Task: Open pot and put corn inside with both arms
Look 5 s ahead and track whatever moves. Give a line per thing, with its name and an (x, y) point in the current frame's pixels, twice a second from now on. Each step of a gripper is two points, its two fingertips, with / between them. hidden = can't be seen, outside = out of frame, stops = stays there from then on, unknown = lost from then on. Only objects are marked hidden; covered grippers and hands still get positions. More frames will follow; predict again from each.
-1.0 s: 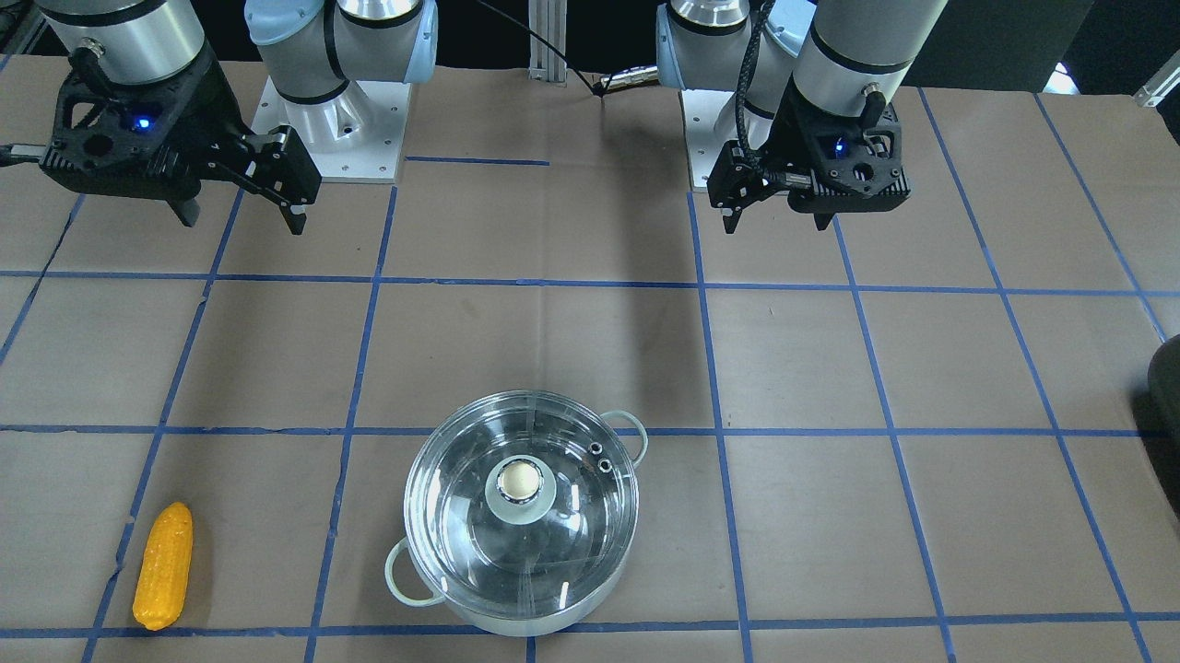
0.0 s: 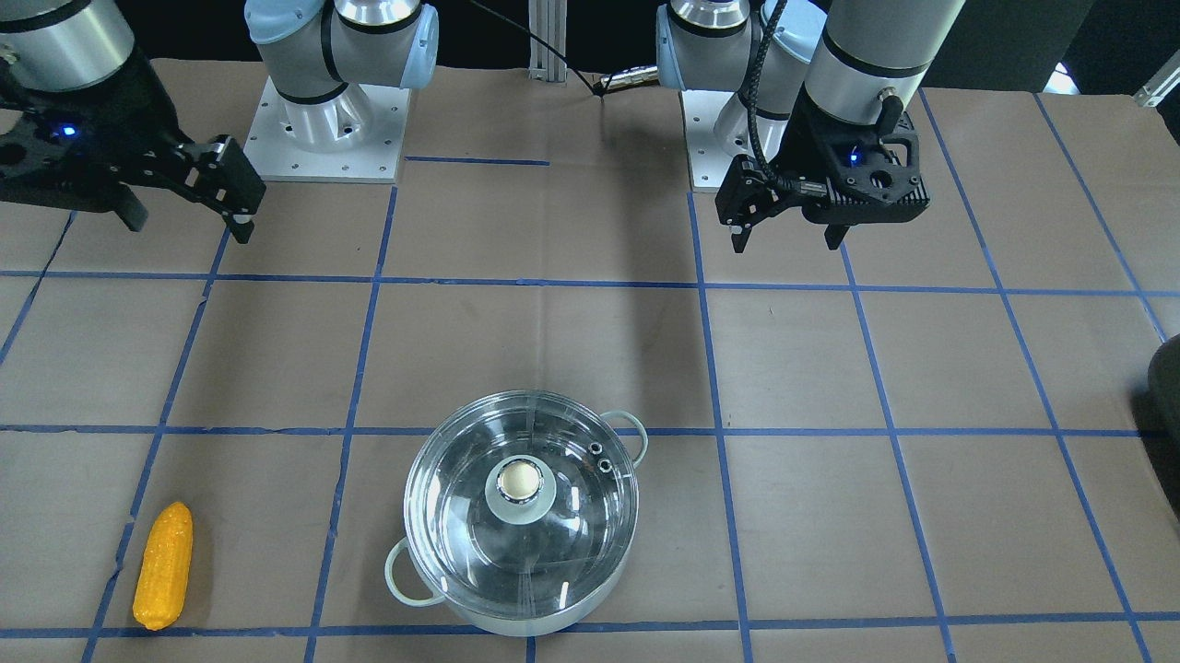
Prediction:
yellow corn cob: (164, 565) (164, 565) (164, 565) (164, 565) (163, 561) (161, 556) (134, 485) (255, 455) (398, 458) (487, 493) (528, 509)
glass pot lid with knob: (522, 501) (522, 501) (522, 501) (522, 501) (519, 504) (514, 509) (550, 488) (724, 498) (865, 517) (849, 529) (839, 535)
robot's left gripper: (824, 251)/(739, 253) (824, 364)/(728, 368) (671, 482)/(575, 491) (571, 477)/(479, 487) (550, 475)/(463, 485) (545, 485)/(471, 493) (554, 467)/(505, 472) (789, 470)/(737, 470) (896, 512)/(854, 508) (875, 520)/(837, 516) (874, 518)/(814, 514)
robot's right gripper: (244, 240)/(146, 229) (168, 337)/(73, 342) (186, 505)/(105, 517) (215, 544)/(147, 557) (215, 550)/(155, 562) (197, 553)/(164, 559) (161, 479)/(125, 485) (231, 403)/(192, 408) (458, 448)/(423, 450) (542, 485)/(510, 487) (548, 497)/(511, 499)

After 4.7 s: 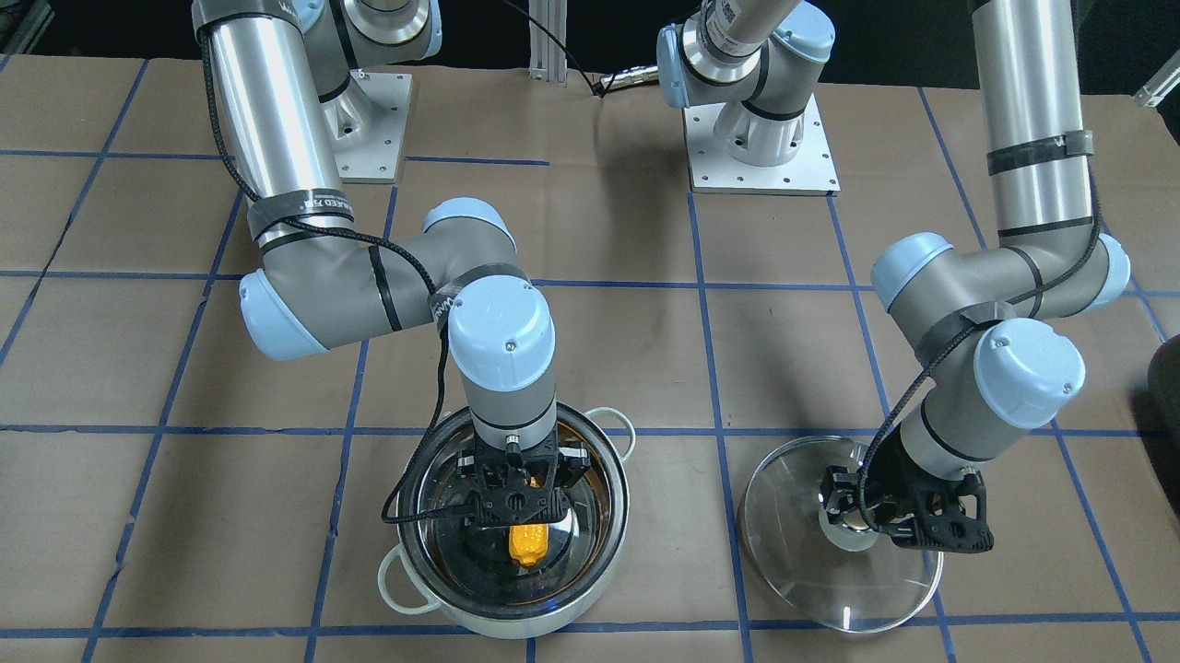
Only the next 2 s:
robot's left gripper: (869, 520)/(827, 517) (893, 502)/(818, 498) (898, 376)/(809, 374) (824, 307)/(732, 298) (828, 274)/(740, 267)
robot's right gripper: (545, 494)/(514, 496) (560, 493)/(497, 497) (509, 413)/(436, 415) (393, 263)/(317, 261) (364, 220)/(295, 216)

